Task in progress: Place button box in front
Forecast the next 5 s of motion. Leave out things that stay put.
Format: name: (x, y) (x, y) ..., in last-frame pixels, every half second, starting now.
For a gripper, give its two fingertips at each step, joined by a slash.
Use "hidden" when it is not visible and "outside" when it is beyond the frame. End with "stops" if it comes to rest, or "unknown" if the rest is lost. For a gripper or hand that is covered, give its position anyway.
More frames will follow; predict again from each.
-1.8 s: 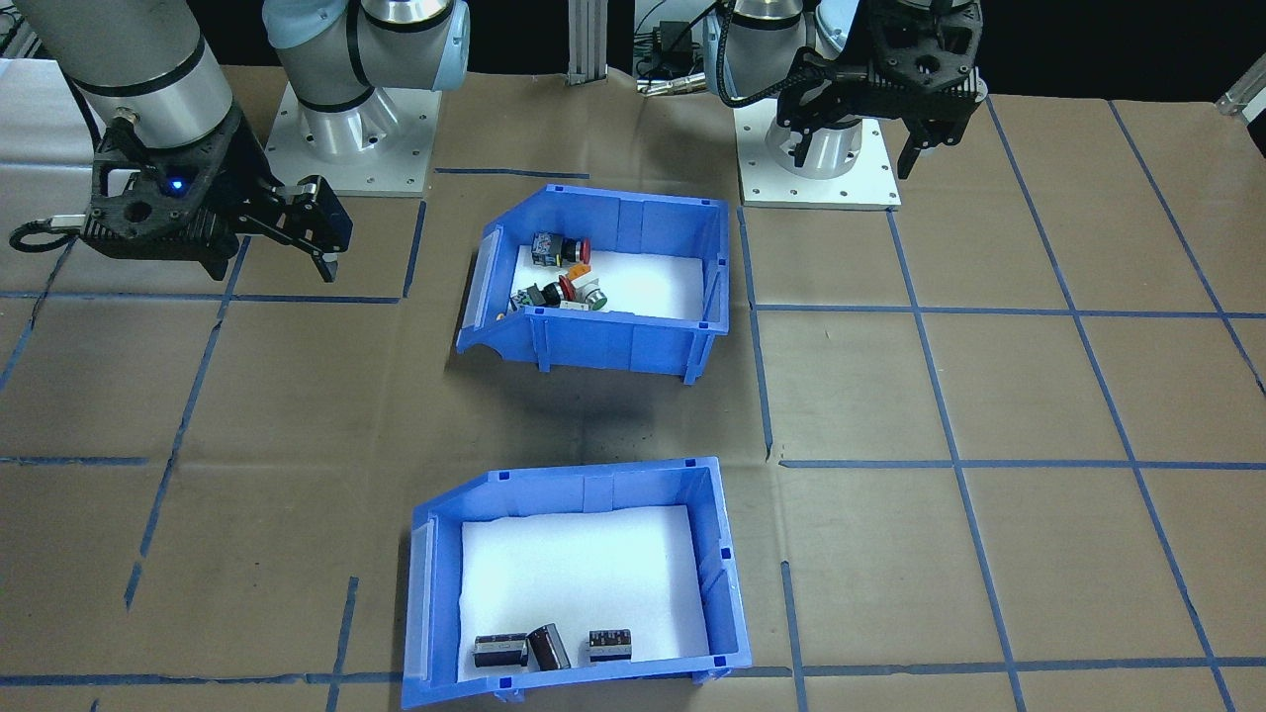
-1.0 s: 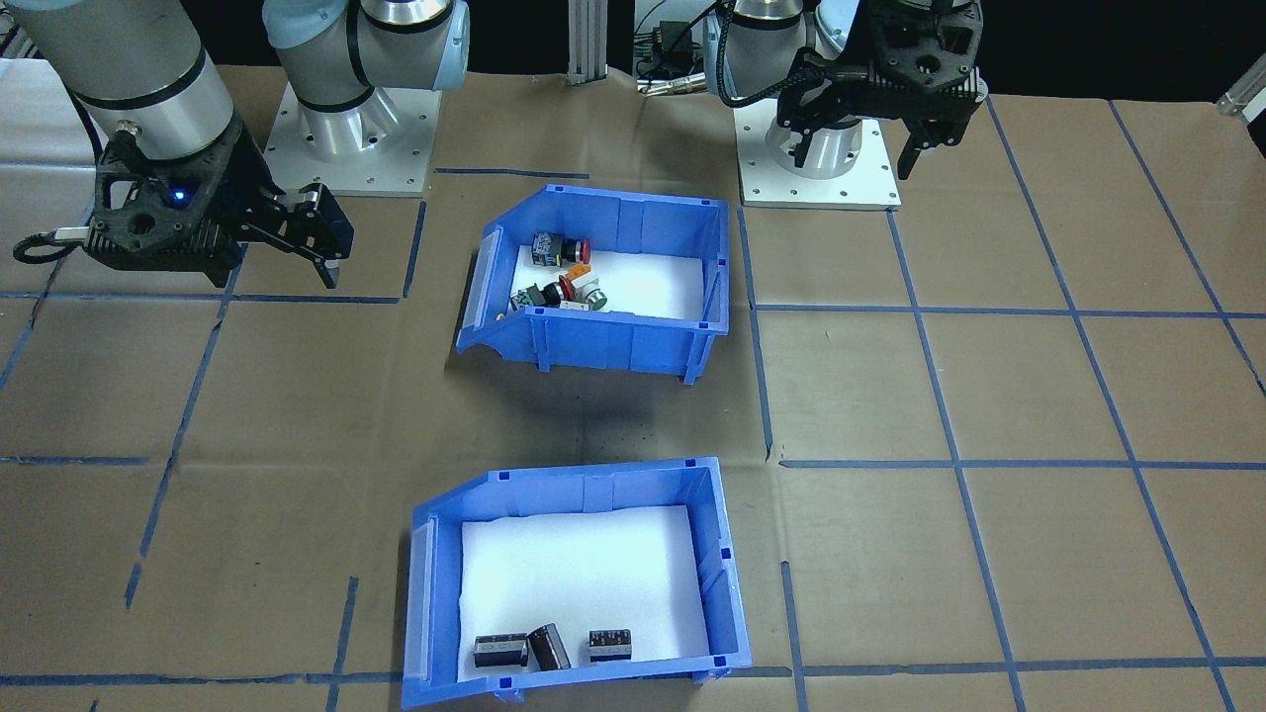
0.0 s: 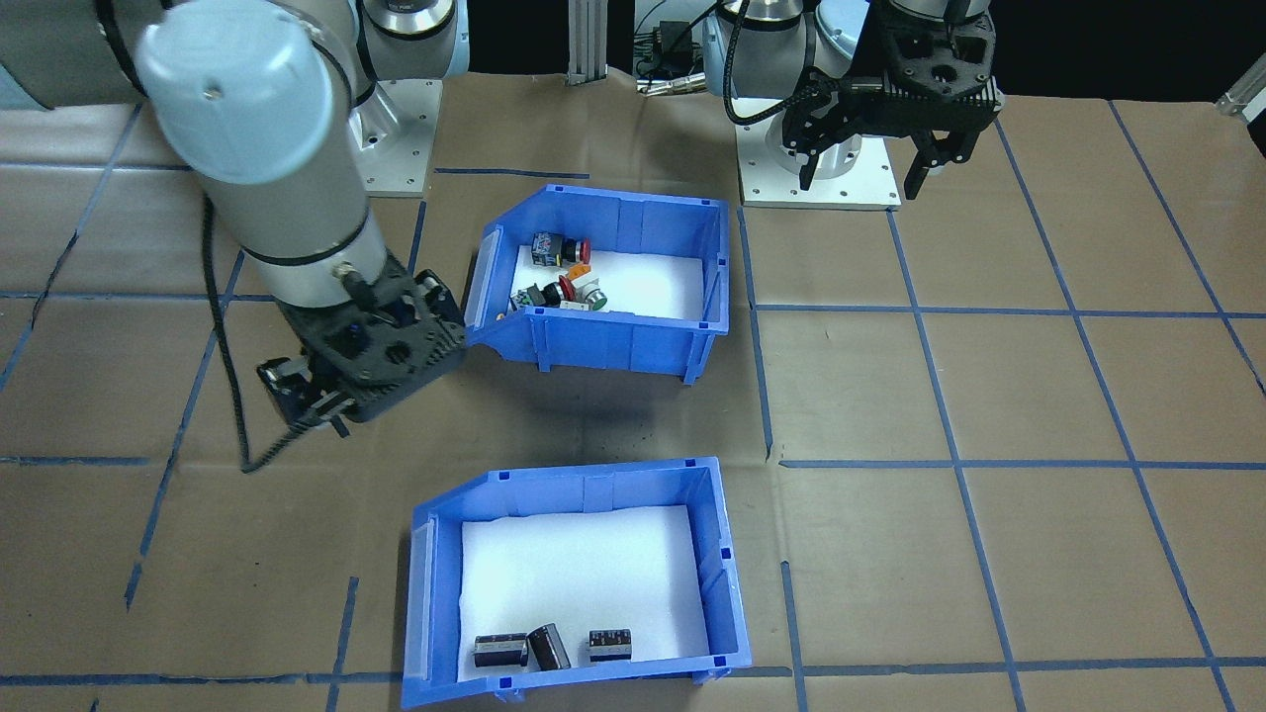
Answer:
blue bin with push buttons: (599, 283) (599, 283) (599, 283) (599, 283) (599, 283) (599, 283) (599, 283) (599, 283) (599, 283) (606, 308) (618, 352)
blue bin with black capacitors: (574, 579) (574, 579) (574, 579) (574, 579) (563, 584) (534, 596) (505, 609) (366, 585) (205, 555) (145, 525) (157, 496)
left gripper: (431, 386)/(342, 433) (499, 421)/(443, 472) (566, 456)/(544, 511) (600, 491)/(597, 534) (592, 515)/(590, 537) (571, 518)/(569, 539) (550, 522)/(548, 542) (386, 495)/(381, 514) (194, 462)/(186, 481) (121, 435)/(112, 452) (133, 410)/(125, 427)
right gripper: (803, 188)/(910, 198) (770, 196)/(858, 188) (737, 205)/(806, 179) (700, 204)/(742, 169) (668, 201)/(686, 168) (656, 214)/(667, 183) (643, 227)/(648, 199) (635, 234)/(639, 211) (628, 239)/(632, 223) (633, 262)/(637, 247) (645, 296)/(649, 281)

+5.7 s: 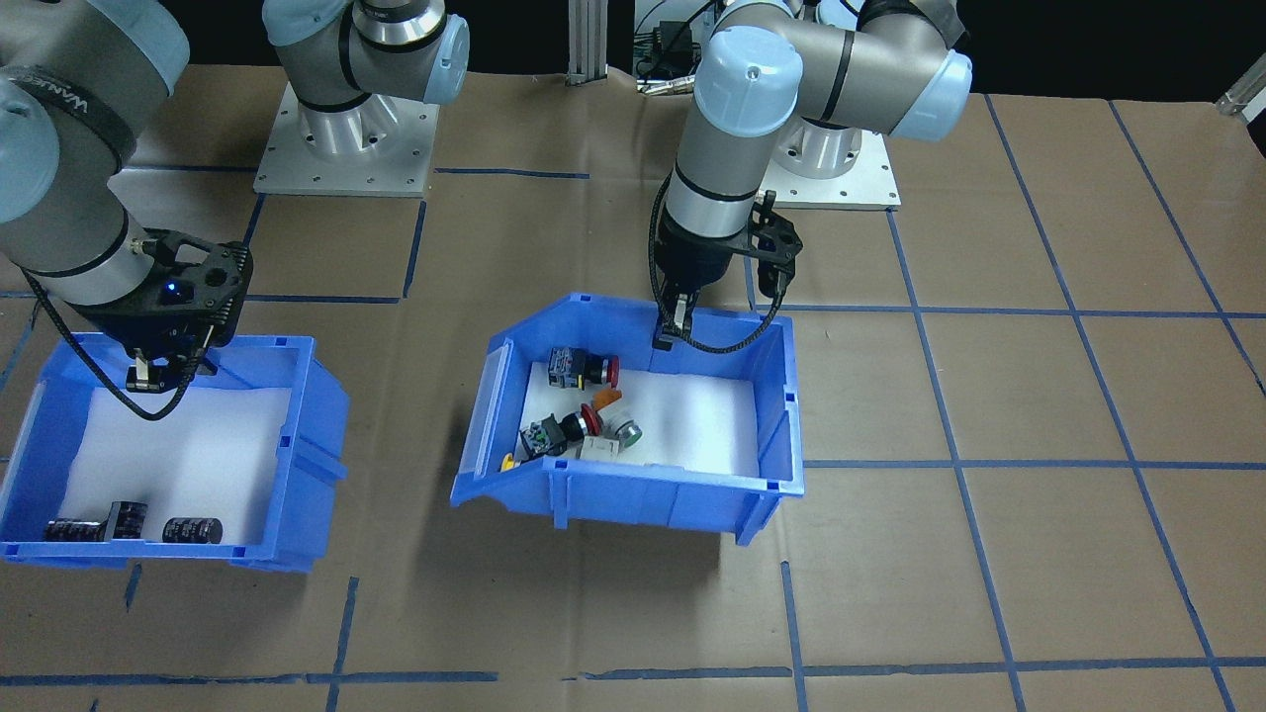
blue bin with push buttons: (635, 417) (609, 488) (583, 556) (573, 556) (563, 556) (560, 558) (565, 562) stops
blue bin with black capacitors: (174, 453) (174, 444) (175, 434) (203, 393) (232, 352) (263, 324) (301, 310) (355, 303) (433, 304) (491, 304) (504, 304)
left gripper: (150, 374)/(144, 390) (152, 365)/(146, 381) (156, 354)/(150, 370) (188, 315)/(183, 329) (221, 275)/(215, 287) (259, 247)/(254, 259) (308, 234)/(305, 246) (375, 228)/(374, 240) (461, 231)/(460, 243) (523, 234)/(523, 246) (534, 235)/(534, 248)
right gripper: (665, 348)/(669, 332) (645, 418)/(648, 401) (625, 485)/(629, 467) (612, 489)/(616, 471) (600, 493)/(604, 475) (595, 496)/(599, 478) (603, 509)/(608, 476) (634, 495)/(655, 437) (709, 373)/(780, 322) (766, 276)/(870, 237) (779, 233)/(882, 223)

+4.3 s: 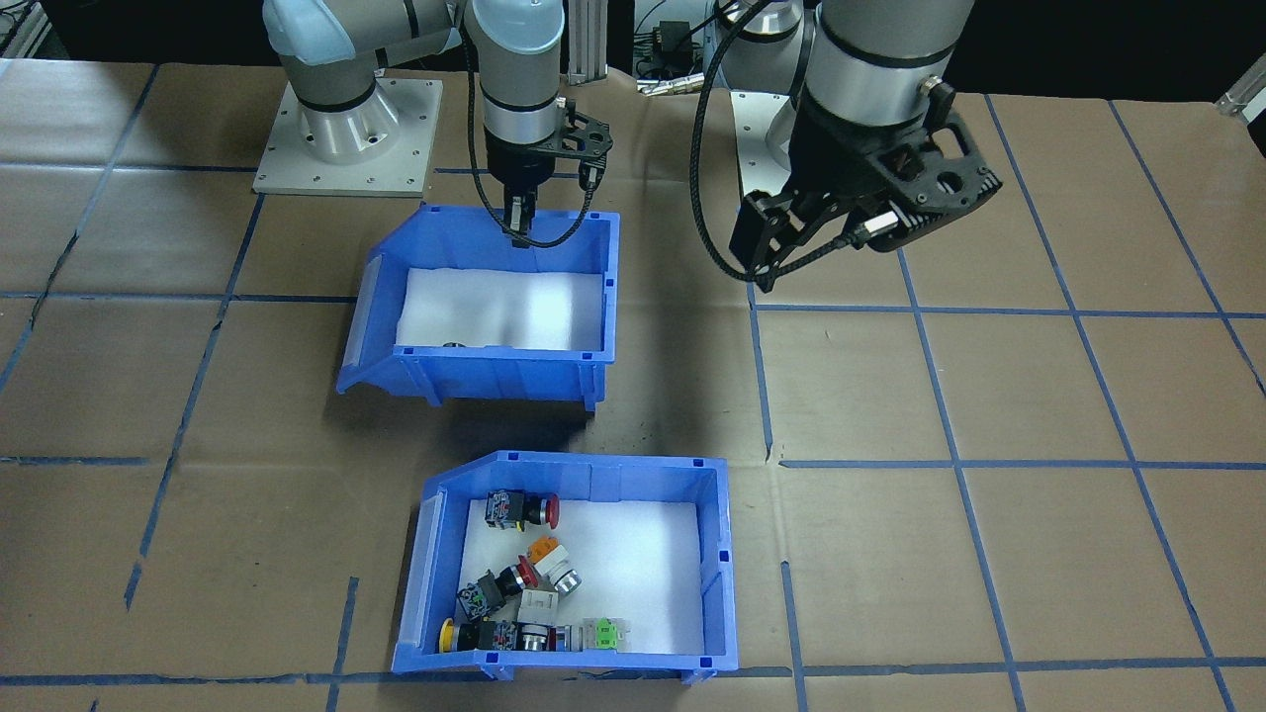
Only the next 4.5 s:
blue bin with black capacitors: (487, 305) (500, 304) (513, 303) stops
left gripper: (520, 233)/(520, 245) (530, 235)/(530, 248) (541, 236)/(541, 250) (520, 233)/(507, 257) (466, 225)/(425, 269) (413, 232)/(343, 276) (363, 254)/(259, 277) (347, 264)/(239, 276) (338, 273)/(231, 275) (332, 279)/(225, 275)
right gripper: (762, 289)/(866, 241) (775, 246)/(878, 227) (788, 204)/(890, 213) (798, 182)/(899, 203) (804, 182)/(907, 198) (808, 183)/(911, 196) (809, 186)/(912, 196) (813, 190)/(916, 199) (818, 196)/(922, 203) (821, 200)/(926, 206)

